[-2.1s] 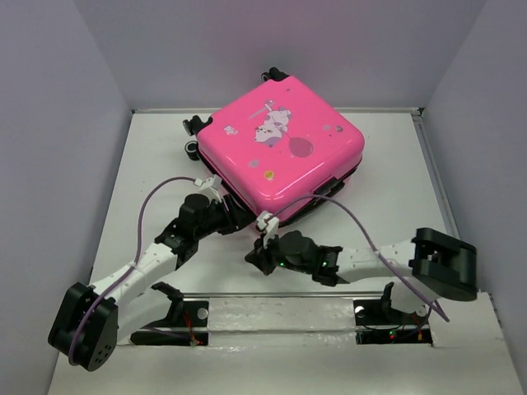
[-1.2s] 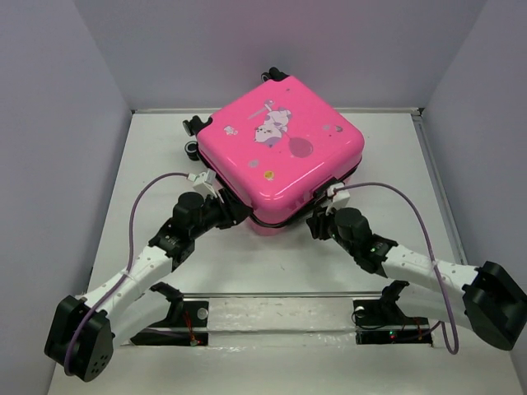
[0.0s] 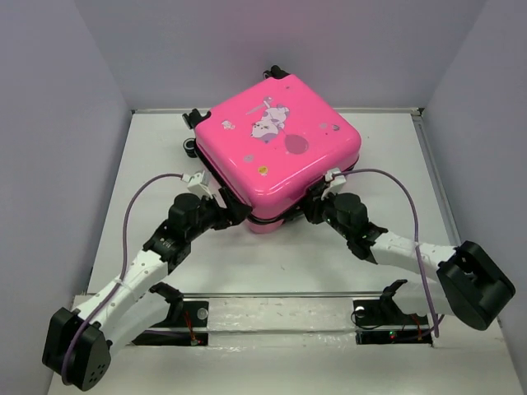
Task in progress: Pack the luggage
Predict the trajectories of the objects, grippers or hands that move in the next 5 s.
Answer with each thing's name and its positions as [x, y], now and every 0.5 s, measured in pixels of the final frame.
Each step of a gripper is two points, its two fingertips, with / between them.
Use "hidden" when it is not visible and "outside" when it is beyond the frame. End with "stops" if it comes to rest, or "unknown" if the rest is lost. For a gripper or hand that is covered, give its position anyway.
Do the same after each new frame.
pink hard-shell suitcase: [275, 151] [270, 151] [274, 151] [274, 151] [274, 151] [275, 152] [276, 152] [276, 150] [277, 155] [280, 165] [280, 165]
robot's left gripper: [234, 211]/[251, 207] [239, 216]/[255, 213] [247, 216]/[262, 214] [247, 215]/[261, 212] [247, 213]/[261, 211] [247, 213]/[261, 211] [249, 213]/[263, 210] [255, 210]/[269, 207] [235, 180]/[257, 175] [178, 142]/[198, 129] [188, 140]/[202, 123]
robot's right gripper: [301, 200]/[305, 198] [300, 199]/[300, 199] [277, 220]/[277, 220] [304, 205]/[314, 202] [307, 199]/[317, 195] [302, 199]/[310, 196] [303, 203]/[303, 203] [266, 228]/[266, 228] [259, 226]/[259, 226] [295, 252]/[306, 247] [302, 256]/[318, 250]

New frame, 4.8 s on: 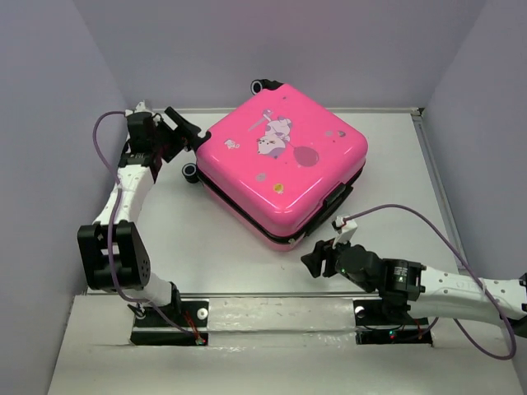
pink hard-shell suitcase: [280, 165] [281, 165] [278, 167] [269, 170] [266, 170] [268, 170] [267, 167] [265, 167] [264, 166] [262, 164] [260, 163]
robot's left gripper: [182, 146]/[199, 129] [197, 137]/[206, 120] [194, 126]/[198, 115] [181, 157]/[186, 146] [176, 168]/[181, 155] [179, 164]/[184, 151] [179, 158]/[184, 145] [174, 147]/[178, 135] [175, 153]/[180, 140] [171, 155]/[179, 137] [160, 166]/[168, 154]
robot's right gripper: [301, 255]/[316, 249] [301, 256]/[320, 249] [328, 226]/[337, 227] [336, 204]/[341, 205] [334, 194]/[344, 193] [303, 247]/[309, 242] [296, 240]/[305, 234] [290, 244]/[298, 237] [288, 244]/[294, 239] [284, 243]/[291, 236] [282, 235]/[283, 234]

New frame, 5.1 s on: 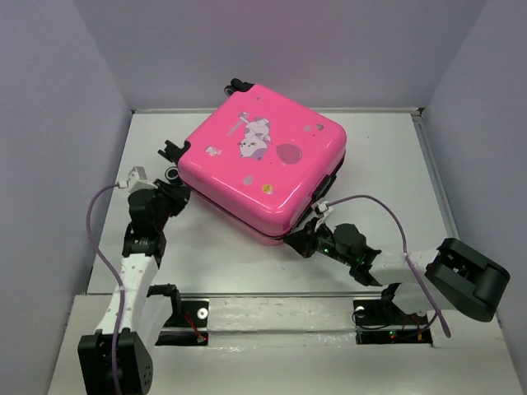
pink hard-shell suitcase: [259, 163] [260, 163] [262, 161] [261, 158] [263, 155] [268, 152] [268, 152] [268, 153] [268, 153] [271, 156] [277, 161]
robot's left gripper: [187, 190]/[189, 188] [240, 229]/[241, 229] [250, 223]/[251, 223] [254, 223]/[254, 223] [264, 219]/[264, 219] [258, 222]/[269, 221] [183, 151]/[204, 140] [167, 136]/[182, 118] [174, 137]/[187, 120] [183, 135]/[191, 123] [187, 140]/[195, 129]
robot's right gripper: [284, 235]/[284, 235] [287, 228]/[297, 222] [277, 242]/[288, 233] [282, 229]/[284, 227] [281, 238]/[281, 238] [266, 233]/[266, 233] [265, 237]/[265, 237] [263, 239]/[263, 239] stops

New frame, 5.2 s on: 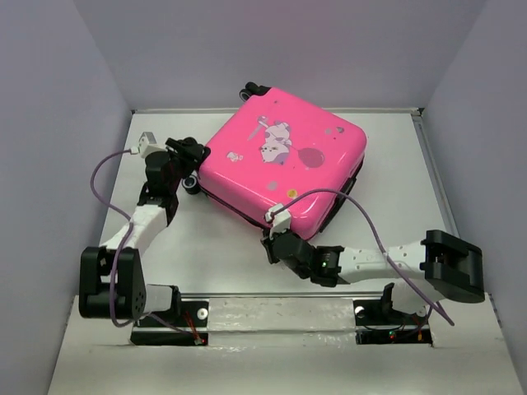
pink hard-shell suitcase: [280, 163] [277, 169] [277, 173] [287, 174] [283, 160] [280, 150] [281, 148] [282, 148] [284, 147] [288, 143] [291, 146]
robot's left gripper: [194, 157]/[203, 146] [196, 192]/[204, 183] [203, 205]/[211, 197] [210, 204]/[220, 198] [246, 216]/[258, 218] [268, 211]/[281, 215] [282, 217]/[294, 221] [282, 218]/[295, 221] [284, 215]/[297, 219] [313, 211]/[327, 213] [262, 165]/[289, 172]
robot's right gripper: [261, 238]/[261, 238] [219, 235]/[219, 235] [234, 257]/[240, 246] [304, 226]/[326, 222] [315, 199]/[336, 199] [309, 180]/[317, 177] [295, 226]/[305, 220] [295, 212]/[299, 210] [294, 213]/[294, 213] [294, 211]/[294, 211] [288, 216]/[288, 216]

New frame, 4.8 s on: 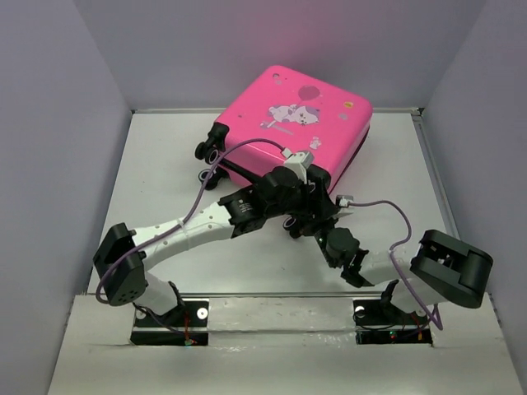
pink hard-shell suitcase: [291, 140] [290, 154] [292, 155] [293, 156] [294, 159] [296, 158] [294, 151] [319, 157] [327, 162] [343, 161] [352, 152]
robot's left gripper: [315, 206]/[338, 210] [166, 138]/[197, 131] [188, 153]/[215, 153] [202, 154]/[222, 156] [208, 164]/[219, 164] [218, 168]/[223, 169] [212, 158]/[222, 159] [249, 177]/[257, 177] [248, 184]/[256, 183] [280, 202]/[286, 202] [292, 178]/[298, 177]
robot's right gripper: [295, 207]/[295, 207] [288, 221]/[288, 221] [295, 226]/[295, 226] [299, 227]/[299, 227] [306, 227]/[306, 227] [308, 229]/[308, 229] [310, 217]/[310, 217] [285, 210]/[285, 210] [243, 207]/[243, 207] [277, 223]/[277, 223] [280, 199]/[280, 199]

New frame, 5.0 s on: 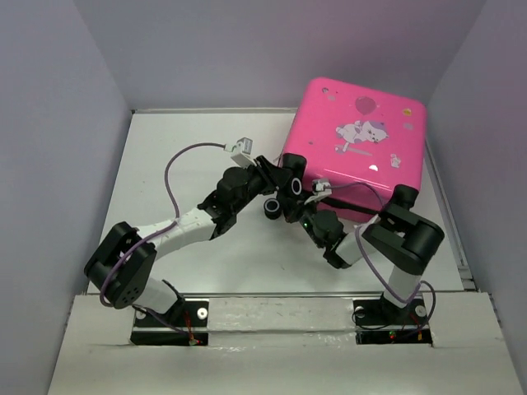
pink hard-shell suitcase: [352, 151] [352, 151] [352, 151] [352, 151] [354, 151] [362, 155] [362, 154] [361, 150] [359, 146] [346, 137] [343, 137]
robot's left gripper: [289, 175]/[295, 173] [310, 200]/[310, 200] [263, 189]/[273, 190] [238, 227]/[249, 225] [242, 228]/[251, 227] [271, 213]/[278, 216] [291, 209]/[299, 212] [300, 199]/[306, 200] [289, 187]/[300, 186] [299, 166]/[299, 166] [269, 170]/[275, 170]
robot's right gripper: [276, 196]/[276, 196] [253, 211]/[268, 206] [271, 215]/[294, 213] [261, 180]/[290, 179] [268, 181]/[289, 183] [279, 192]/[295, 196] [278, 192]/[295, 196] [273, 183]/[291, 185] [271, 177]/[288, 179] [273, 161]/[273, 161] [284, 182]/[286, 181]

